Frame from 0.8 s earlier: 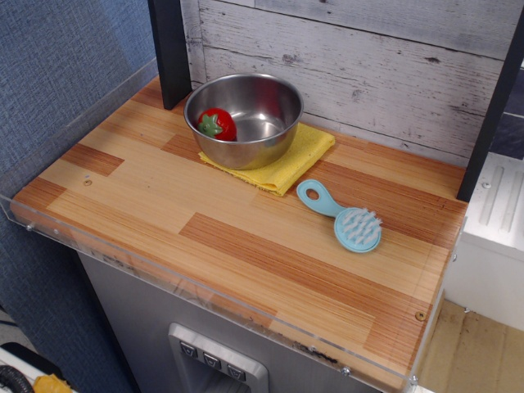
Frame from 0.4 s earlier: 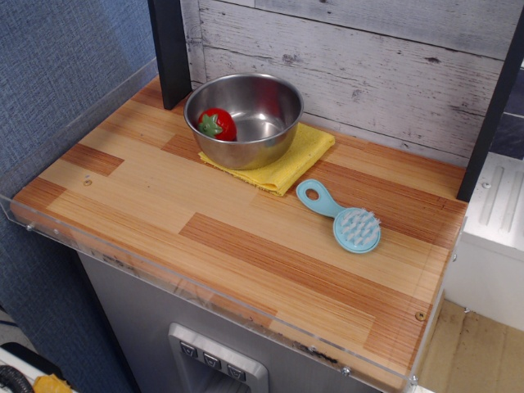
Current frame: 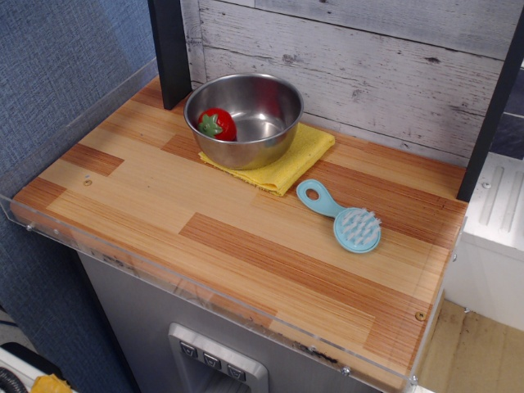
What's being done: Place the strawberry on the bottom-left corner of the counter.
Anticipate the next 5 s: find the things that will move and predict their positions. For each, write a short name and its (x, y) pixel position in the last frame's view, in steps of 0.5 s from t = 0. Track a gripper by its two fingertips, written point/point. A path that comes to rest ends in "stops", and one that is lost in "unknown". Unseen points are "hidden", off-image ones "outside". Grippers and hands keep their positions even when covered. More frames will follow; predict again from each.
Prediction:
red toy strawberry: (217, 127) (217, 127) (217, 127) (217, 127) (217, 127) (220, 127) (228, 129) (230, 130) (226, 96) (145, 17) (14, 36)
black robot gripper: outside outside (140, 49)/(187, 64) (156, 64)/(203, 79) (183, 88)/(228, 105) (206, 110)/(250, 127) (207, 127)/(254, 141) (210, 130)/(252, 142) (207, 102)/(248, 114) (129, 19)/(173, 34) (2, 51)/(50, 66)

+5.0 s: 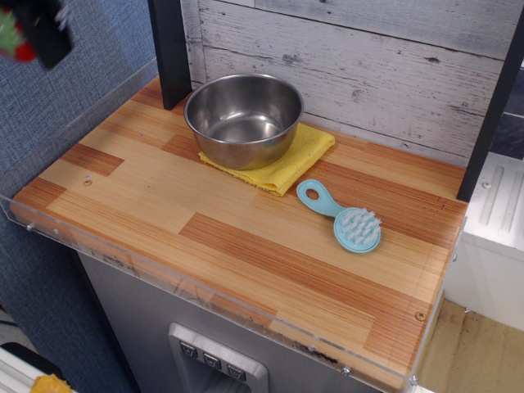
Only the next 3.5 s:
red toy strawberry: (14, 36) (49, 95) (79, 143) (74, 175) (63, 188) (59, 196) (65, 196) (65, 196)
black robot gripper: (2, 51)/(50, 66) (35, 106)/(78, 122) (64, 152)/(105, 168) (58, 184)/(98, 200) (44, 192)/(86, 209) (34, 177)/(80, 194) (28, 82)/(76, 98) outside

